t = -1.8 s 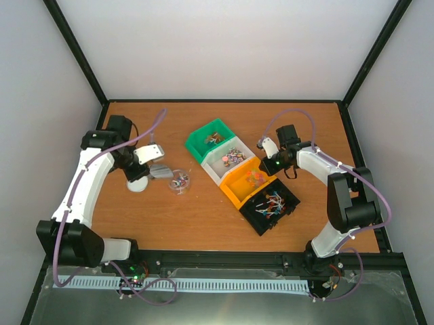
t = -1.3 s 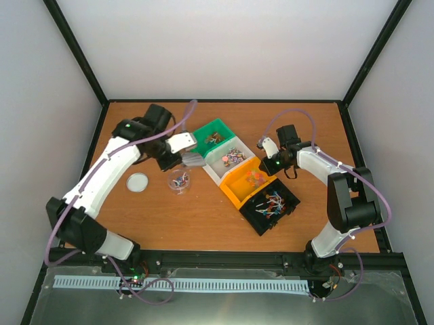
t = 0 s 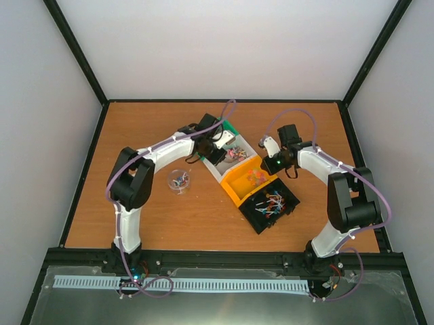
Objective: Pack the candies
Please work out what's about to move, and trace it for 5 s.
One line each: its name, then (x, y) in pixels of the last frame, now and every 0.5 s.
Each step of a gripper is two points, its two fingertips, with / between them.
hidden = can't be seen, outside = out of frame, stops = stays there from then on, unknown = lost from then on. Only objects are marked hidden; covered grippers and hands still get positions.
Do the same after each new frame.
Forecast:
metal scoop: (225, 156) (223, 159) (218, 158) (212, 159) (198, 150) (175, 164) (159, 175) (156, 183) (153, 180) stops
robot's left gripper: (223, 159)/(224, 160) (222, 164)/(223, 165) (210, 159)/(211, 160) (205, 164)/(206, 165) (186, 155)/(187, 157) (157, 166)/(158, 167) (147, 184)/(148, 186) (144, 189)/(145, 190) (143, 186)/(144, 187) (141, 180)/(142, 182) (144, 181)/(145, 182)

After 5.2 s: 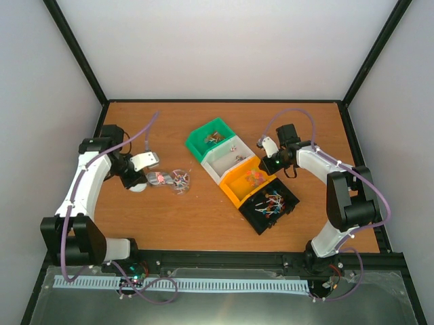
metal scoop: (155, 178) (157, 172) (160, 165) (162, 173) (164, 177) (169, 176) (197, 174) (226, 193) (238, 201) (240, 195) (243, 194)
green bin: (211, 137) (211, 137) (211, 138) (210, 139) (210, 139) (209, 138) (205, 135) (204, 135) (204, 132) (203, 127) (200, 128)
white bin: (228, 158) (228, 158) (228, 158) (227, 159) (227, 159) (226, 159) (220, 156) (219, 155) (218, 152) (216, 146) (214, 147)
orange bin: (247, 181) (247, 181) (247, 181) (246, 181) (246, 181) (245, 181) (237, 178) (236, 178) (234, 175) (231, 169) (230, 170)
black bin: (269, 205) (269, 205) (269, 205) (269, 206) (269, 206) (267, 206) (257, 204) (255, 203) (252, 200) (246, 194) (247, 194)
robot's left gripper: (145, 180)/(146, 181) (144, 175)/(145, 177) (146, 166)/(147, 168) (150, 176)/(151, 178) (153, 176)/(153, 178) (150, 172)/(150, 174) (186, 173)/(186, 175) (218, 195)/(219, 197) (228, 198)/(229, 199) (226, 193)/(227, 195) (242, 193)/(243, 195)
robot's right gripper: (260, 168)/(262, 167) (260, 168)/(262, 167) (260, 168)/(261, 167) (260, 168)/(261, 167) (260, 168)/(261, 167) (259, 168)/(261, 167) (251, 166)/(252, 166) (258, 165)/(270, 160) (267, 186)/(275, 181) (261, 187)/(266, 186) (262, 185)/(263, 184)

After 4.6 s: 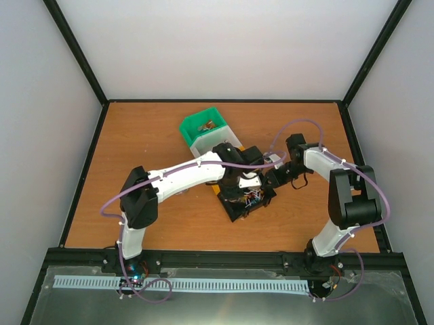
metal scoop: (241, 195) (245, 194) (245, 193) (242, 191) (240, 187) (221, 181) (187, 180) (165, 183) (158, 185) (157, 183) (157, 177)
robot's left gripper: (229, 193)/(229, 195) (242, 193)/(243, 195) (239, 194)/(239, 196) (231, 191)/(232, 192) (227, 190)/(228, 192) (212, 187)/(213, 189) (170, 181)/(171, 183) (150, 189)/(151, 191) (146, 189)/(147, 190) (145, 185)/(146, 186) (142, 181)/(143, 183)

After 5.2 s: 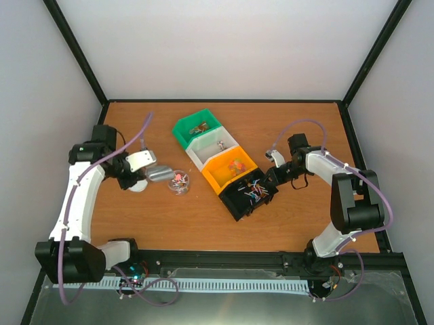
metal scoop: (157, 174) (197, 181) (221, 196) (233, 195) (240, 192) (244, 189) (246, 190) (247, 190) (244, 185) (234, 179) (206, 165)
robot's left gripper: (144, 176)/(145, 178) (187, 175)/(188, 177) (214, 189)/(215, 191) (227, 191)/(228, 193) (232, 186)/(233, 188) (241, 186)/(242, 187) (238, 190)/(239, 191) (235, 192)/(235, 193) (231, 186)/(231, 188) (228, 183)/(229, 185) (191, 168)/(192, 170)

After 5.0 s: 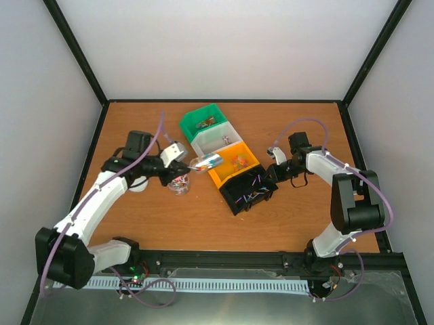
metal scoop: (203, 164) (170, 175) (164, 183) (158, 181) (157, 179) (157, 177) (161, 172) (173, 160) (225, 186) (246, 194) (251, 192)
robot's left gripper: (189, 168)/(189, 170) (157, 181)/(158, 182) (151, 189)/(152, 190) (148, 185)/(149, 187) (146, 184)/(147, 185) (145, 179)/(146, 181) (146, 178)/(147, 180) (161, 164)/(162, 165) (213, 184)/(214, 186) (236, 191)/(236, 193) (251, 189)/(251, 191)

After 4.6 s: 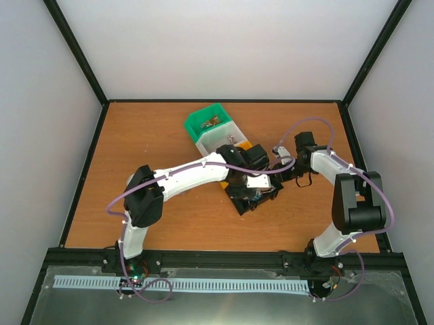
metal scoop: (250, 194) (252, 191) (253, 187) (246, 186) (232, 179) (198, 172) (164, 178) (158, 182) (157, 182) (155, 181) (153, 168)
robot's left gripper: (242, 191)/(242, 193) (248, 190)/(248, 192) (240, 188)/(241, 189) (231, 186)/(232, 188) (224, 183)/(224, 184) (178, 171)/(179, 172) (149, 182)/(150, 184) (144, 186)/(145, 188) (143, 186)/(144, 188) (141, 183)/(142, 185) (140, 175)/(141, 177)

